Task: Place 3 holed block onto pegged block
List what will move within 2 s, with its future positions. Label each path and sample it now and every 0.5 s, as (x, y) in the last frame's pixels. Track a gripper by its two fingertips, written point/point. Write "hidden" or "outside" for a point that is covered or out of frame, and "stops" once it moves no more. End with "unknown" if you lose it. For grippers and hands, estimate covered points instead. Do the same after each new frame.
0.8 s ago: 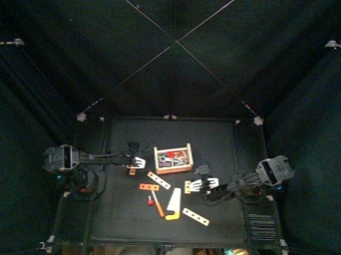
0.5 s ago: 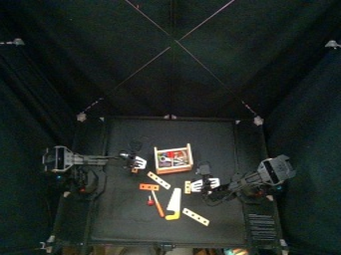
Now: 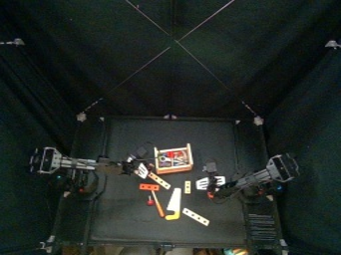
orange three-holed block: (148, 171) (163, 178) (176, 184) (185, 188) (186, 188)
left gripper: (147, 176)/(143, 174) (160, 181)/(157, 179) (172, 186)/(169, 184) (181, 190)/(177, 188) (182, 190)/(178, 188)

